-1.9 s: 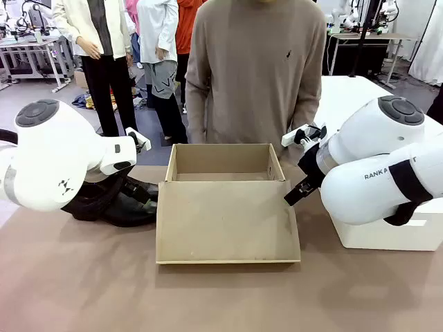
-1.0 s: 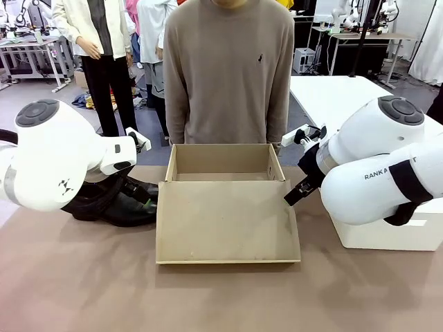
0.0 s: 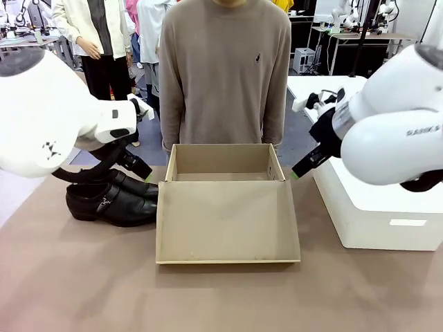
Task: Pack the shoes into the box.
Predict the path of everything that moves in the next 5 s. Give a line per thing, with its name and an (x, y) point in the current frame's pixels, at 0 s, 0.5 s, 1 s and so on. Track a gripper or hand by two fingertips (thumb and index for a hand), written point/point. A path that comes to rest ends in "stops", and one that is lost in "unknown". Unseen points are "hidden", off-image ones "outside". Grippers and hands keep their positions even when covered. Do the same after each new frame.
white tissue paper sheet: (379, 174) (379, 174) (379, 174) (379, 174) (379, 174) (379, 174) (379, 174) (386, 166) (365, 108) (350, 101) (289, 118)
hand on the left: outside outside outside outside outside outside outside outside (298, 97)/(308, 129) (284, 90)/(290, 105) (225, 101)/(226, 116)
hand on the right: outside outside outside outside outside outside (359, 149)/(371, 150) (396, 143)/(403, 144) (374, 45)/(386, 49) (357, 46)/(365, 52) (325, 98)/(326, 106)
robot's left gripper: (148, 179)/(125, 163) (141, 166)/(118, 147) (133, 151)/(117, 128) (129, 153)/(125, 130) (118, 141)/(114, 118) (119, 140)/(114, 118) (119, 140)/(114, 118) (103, 147)/(107, 122) (79, 137)/(93, 115) (83, 145)/(93, 126) (86, 149)/(95, 131)
robot's right gripper: (317, 162)/(293, 177) (323, 147)/(299, 163) (322, 129)/(306, 146) (331, 120)/(325, 138) (338, 123)/(335, 141) (341, 125)/(338, 143) stops

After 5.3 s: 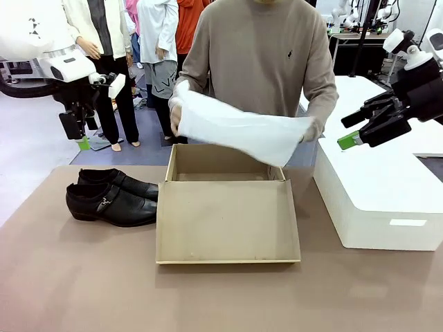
white tissue paper sheet: (244, 129) (226, 152) (219, 157) (222, 156) (221, 181) (224, 193) (226, 198) stops
hand on the left: (183, 111)/(181, 129) (184, 112)/(180, 126) (186, 118)/(181, 128) (189, 123)/(186, 132) (186, 123)/(181, 134) (207, 159)/(196, 179) (243, 204)/(233, 233) (243, 199)/(235, 227) (229, 179)/(223, 195) (220, 168)/(215, 177) (220, 156)/(216, 164)
hand on the right: (302, 133)/(300, 142) (278, 137)/(278, 147) (267, 136)/(268, 145) (271, 132)/(270, 139) (271, 132)/(271, 140) (261, 137)/(263, 143) (233, 148)/(233, 160) (227, 154)/(230, 173) (234, 164)/(242, 178) (232, 157)/(234, 166) (236, 147)/(233, 155)
robot's left gripper: (86, 149)/(95, 131) (85, 154)/(94, 137) (89, 163)/(97, 148) (94, 167)/(101, 152) (93, 167)/(101, 152) (94, 168)/(101, 154) (99, 170)/(106, 156) (99, 173)/(107, 160) (99, 174)/(107, 161) (99, 178)/(108, 166) (100, 183)/(108, 172)

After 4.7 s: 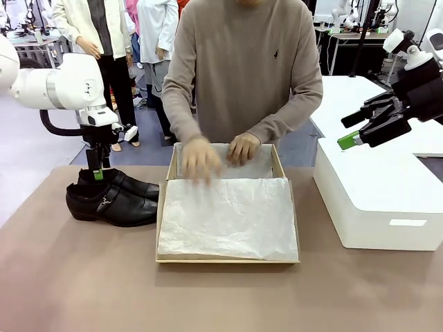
black leather shoe: (120, 187) (120, 187) (120, 187) (120, 187) (119, 186) (116, 177) (109, 155) (114, 138) (138, 133) (150, 133) (152, 134)
hand on the left: (223, 168)/(219, 177) (218, 148)/(214, 156) (213, 127)/(208, 134) (173, 88)/(188, 96) (204, 121)/(204, 127) (223, 140)/(215, 145) outside outside outside outside outside
hand on the right: (230, 149)/(228, 158) (239, 145)/(237, 153) (248, 140)/(246, 147) (269, 124)/(278, 126) (279, 148)/(285, 153) (284, 163)/(289, 169) outside outside outside outside outside
robot's left gripper: (100, 180)/(108, 169) (100, 185)/(109, 174) (101, 185)/(108, 177) (104, 185)/(106, 181) (104, 183)/(105, 183) (102, 175)/(102, 174) (90, 147)/(90, 146) (94, 132)/(94, 131) (120, 126)/(120, 125) (132, 127)/(132, 127) (132, 128)/(132, 127)

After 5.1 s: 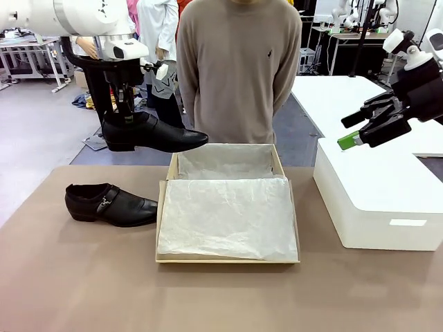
black leather shoe: (152, 134) (177, 136) (202, 142) (216, 149) (219, 157) (220, 164) (219, 167) (218, 171) (217, 175) stops
robot's left gripper: (133, 128)/(133, 128) (162, 126)/(162, 126) (186, 135)/(186, 134) (196, 144)/(196, 143) (200, 150)/(201, 150) (201, 157)/(201, 157) (201, 162)/(201, 161) (199, 163)/(200, 161) (198, 156)/(198, 148) (193, 143)/(194, 134) (196, 148)/(196, 138)

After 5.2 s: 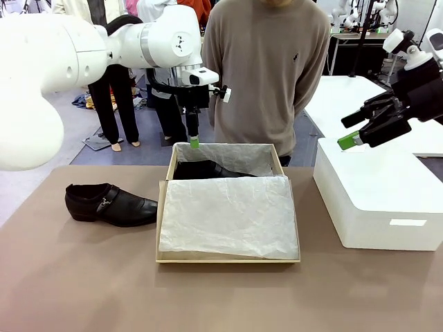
black leather shoe: (217, 178) (217, 178) (217, 178) (217, 178) (217, 178) (220, 171) (224, 160) (224, 167) (224, 169) stops
hand on the left: outside outside outside (204, 124)/(201, 129) (203, 156)/(198, 162) (205, 168)/(201, 176) (210, 154)/(210, 162) (205, 170)/(197, 175) (196, 147)/(187, 150) (186, 127)/(177, 132) (182, 139)/(174, 149)
hand on the right: outside outside outside (282, 163)/(290, 169) (265, 128)/(267, 139) (248, 126)/(244, 140) (238, 162)/(233, 174) (236, 162)/(232, 174) (234, 158)/(233, 174) (237, 150)/(238, 167) (255, 138)/(254, 143)
robot's left gripper: (196, 148)/(196, 138) (194, 146)/(195, 136) (157, 135)/(163, 122) (113, 143)/(125, 128) (113, 146)/(123, 131) (114, 146)/(124, 131) (103, 153)/(112, 137) (94, 171)/(101, 155) (92, 174)/(100, 158) (93, 174)/(100, 158) (92, 181)/(100, 166)

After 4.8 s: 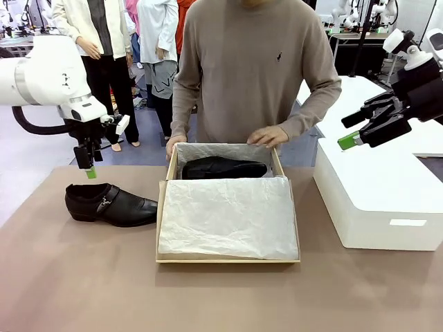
black leather shoe: (115, 206) (115, 206) (115, 206) (115, 206) (115, 206) (115, 206) (115, 205) (115, 203) (112, 200) (96, 177) (93, 158)
white tissue paper sheet: (227, 201) (226, 190) (227, 200) (228, 206) stops
hand on the left: (181, 145)/(172, 158) (183, 130)/(178, 136) (199, 147)/(190, 157) (221, 165)/(207, 177) (215, 165)/(201, 174) (213, 139)/(203, 150) (215, 128)/(207, 138) (220, 137)/(212, 144) (217, 142)/(212, 148) outside outside
hand on the right: (252, 139)/(248, 144) (261, 136)/(263, 141) (256, 150)/(262, 161) (235, 159)/(242, 172) (235, 157)/(242, 173) (243, 140)/(249, 159) (258, 138)/(262, 155) (280, 157)/(285, 166) (292, 165)/(296, 171) (288, 166)/(292, 172) (287, 166)/(291, 172)
robot's left gripper: (93, 177)/(100, 162) (91, 186)/(100, 171) (90, 189)/(99, 174) (91, 191)/(100, 177) (92, 199)/(101, 185) (92, 203)/(101, 189) (96, 201)/(100, 194) (98, 199)/(98, 198) (94, 196)/(94, 195) (74, 174)/(74, 174) (73, 159)/(72, 159)

